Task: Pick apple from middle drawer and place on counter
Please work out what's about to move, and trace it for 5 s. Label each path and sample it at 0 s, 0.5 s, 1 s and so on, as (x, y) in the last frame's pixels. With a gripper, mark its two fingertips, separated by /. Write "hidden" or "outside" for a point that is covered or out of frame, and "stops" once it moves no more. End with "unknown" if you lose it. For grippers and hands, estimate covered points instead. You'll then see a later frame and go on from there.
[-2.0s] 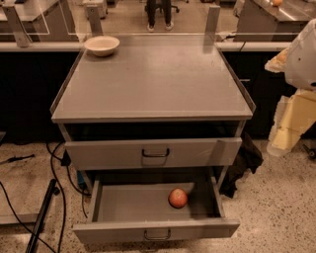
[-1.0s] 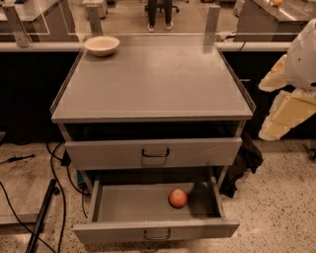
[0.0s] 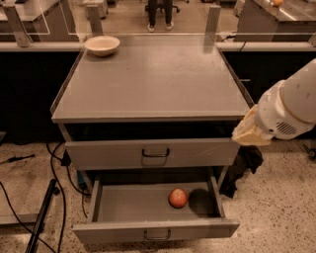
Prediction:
robot gripper: (237, 142)/(233, 136) (225, 155)/(221, 149) (223, 151)/(220, 146) (220, 159)/(217, 154) (213, 170)/(211, 167) (204, 183)/(201, 179) (193, 197)/(191, 193) (194, 199)/(192, 195) (192, 201)/(190, 196) (188, 202)/(186, 198) (177, 212)/(186, 188)

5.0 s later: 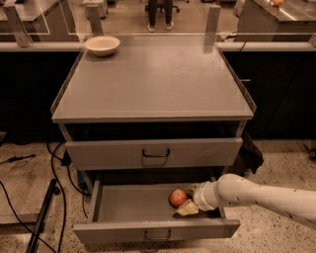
red apple: (178, 198) (178, 198) (178, 198) (178, 198) (178, 198) (177, 199) (177, 200) (180, 193) (183, 181) (183, 179) (184, 174)
robot gripper: (177, 212)/(186, 188) (175, 213)/(184, 187) (172, 214)/(183, 185) (170, 215)/(182, 186) (170, 213)/(180, 188) (170, 210)/(179, 189) (171, 209)/(179, 189) (175, 203)/(179, 183) (178, 193)/(180, 170) (178, 191)/(180, 168) (179, 187)/(181, 163)

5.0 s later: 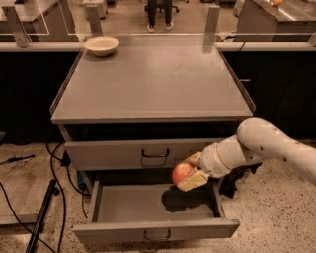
red apple: (184, 174) (183, 155) (182, 136) (179, 128) (171, 110) (164, 94) (159, 85) (158, 86) (157, 88) stops
robot gripper: (179, 187)/(181, 163) (178, 169)/(181, 143) (177, 151)/(180, 123) (174, 143)/(177, 115) (165, 125)/(169, 96) (159, 109)/(163, 82) (152, 98)/(157, 74) (151, 99)/(158, 76) stops

